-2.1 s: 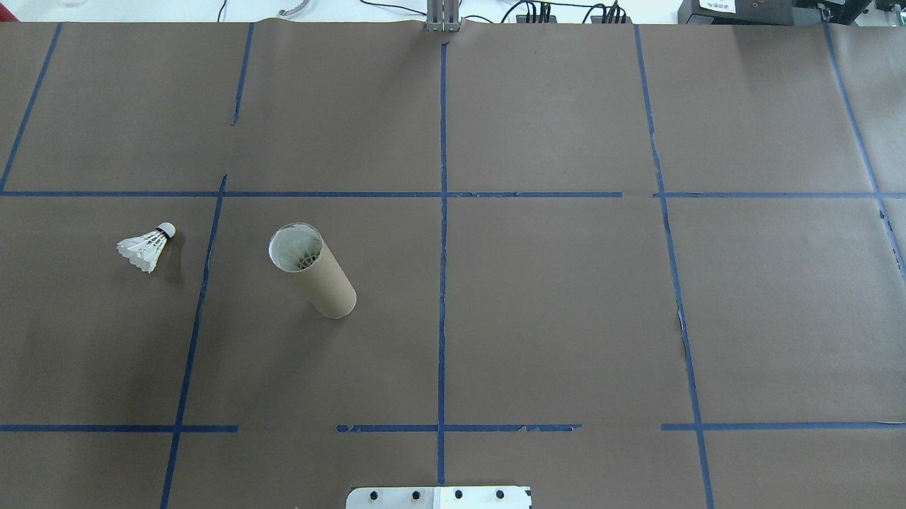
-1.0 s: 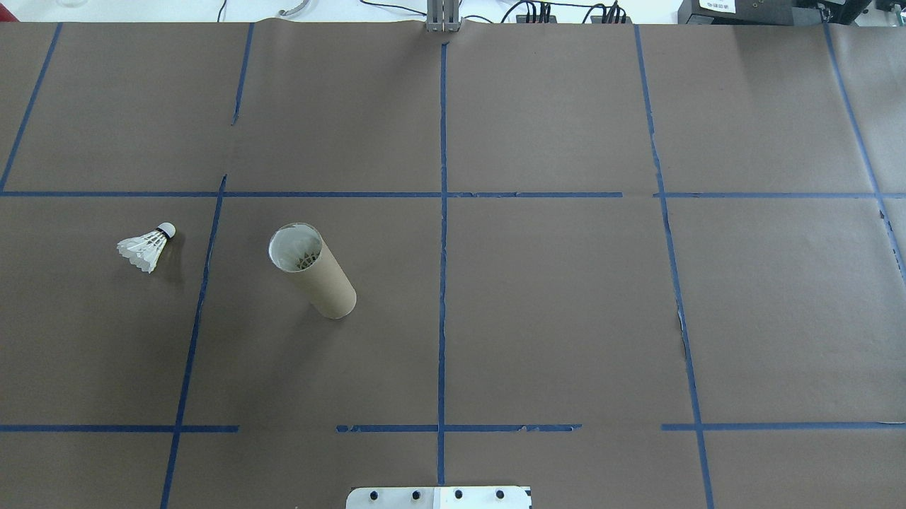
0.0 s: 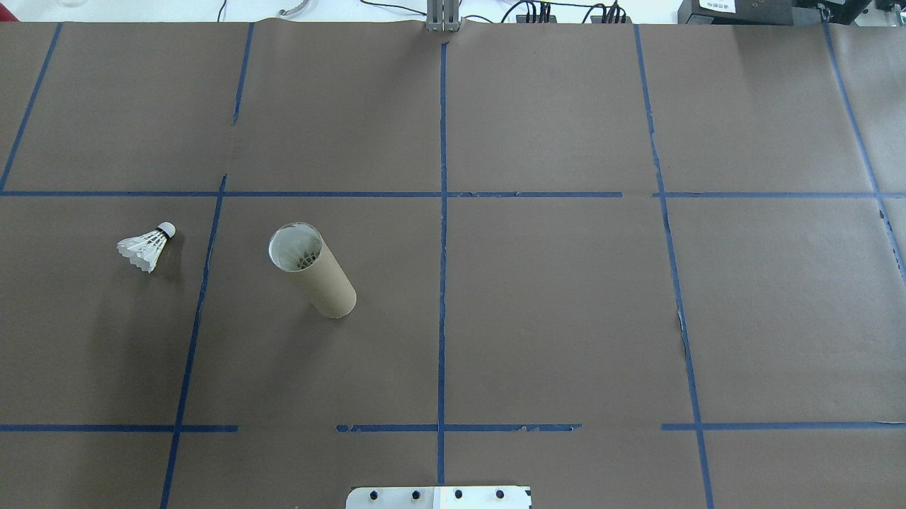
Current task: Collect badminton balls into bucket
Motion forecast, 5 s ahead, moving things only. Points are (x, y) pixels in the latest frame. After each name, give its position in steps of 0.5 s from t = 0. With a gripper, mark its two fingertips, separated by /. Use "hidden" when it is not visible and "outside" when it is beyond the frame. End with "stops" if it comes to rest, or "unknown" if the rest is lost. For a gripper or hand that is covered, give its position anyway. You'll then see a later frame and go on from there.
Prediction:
white feather shuttlecock: (146, 247) (146, 247) (146, 247) (146, 247) (148, 247) (151, 250) (144, 264) (122, 268) (113, 251) (130, 202) (131, 186)
black two-finger gripper: outside (58, 204)/(29, 240) (117, 216)/(99, 261) (142, 217)/(131, 256) (145, 226)/(137, 249) (148, 238)/(144, 245) (147, 251)/(143, 257) (130, 254)/(126, 260) (126, 240)/(122, 244) (150, 190)/(144, 193) (157, 174)/(148, 176)

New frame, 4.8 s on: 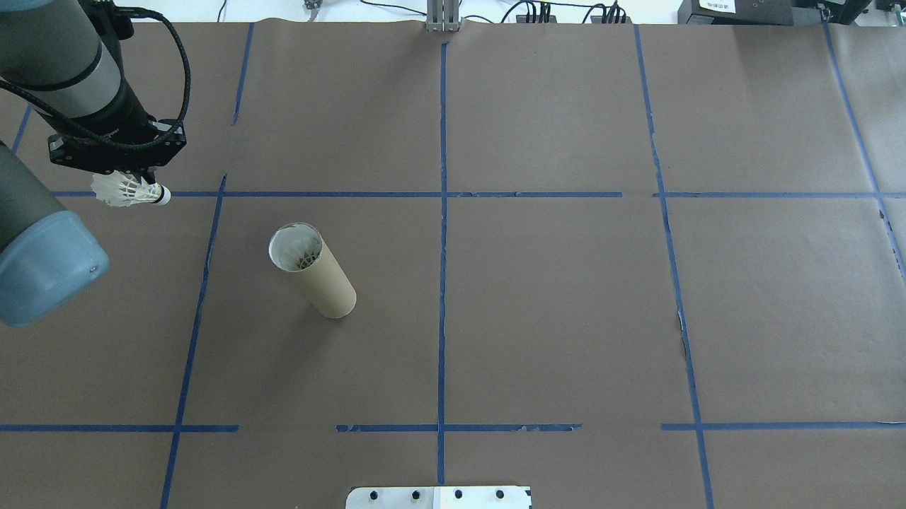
white feather shuttlecock: (129, 189) (133, 182) (190, 192) hidden hidden hidden (294, 246) stops
black two-finger gripper: (153, 177)/(146, 180) (160, 170)/(151, 173) (225, 183)/(214, 185) (290, 201)/(278, 204) (312, 216)/(297, 219) (332, 212)/(277, 221) (280, 167)/(201, 167) (176, 124)/(89, 110) (57, 115)/(0, 88) outside outside

